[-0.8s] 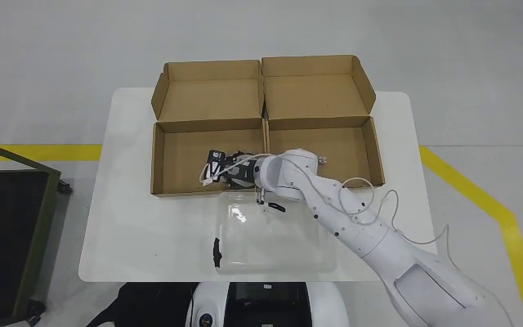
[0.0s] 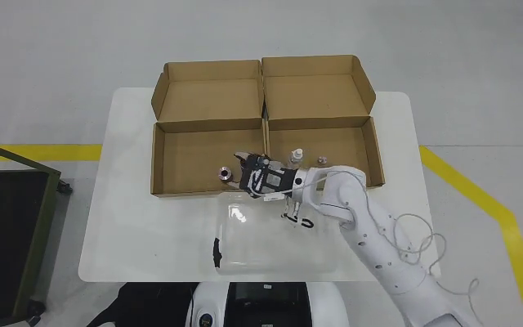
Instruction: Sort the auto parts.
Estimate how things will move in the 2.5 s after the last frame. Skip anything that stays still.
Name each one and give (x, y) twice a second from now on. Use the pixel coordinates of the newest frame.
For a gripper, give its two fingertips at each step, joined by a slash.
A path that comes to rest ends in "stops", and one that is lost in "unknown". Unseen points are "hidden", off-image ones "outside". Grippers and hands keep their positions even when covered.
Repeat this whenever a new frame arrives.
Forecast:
robot's right gripper: (228, 185)/(238, 155) (278, 181)/(308, 135) (332, 172)/(374, 139) (363, 183)/(410, 156) (378, 183)/(427, 159) (378, 183)/(427, 159)

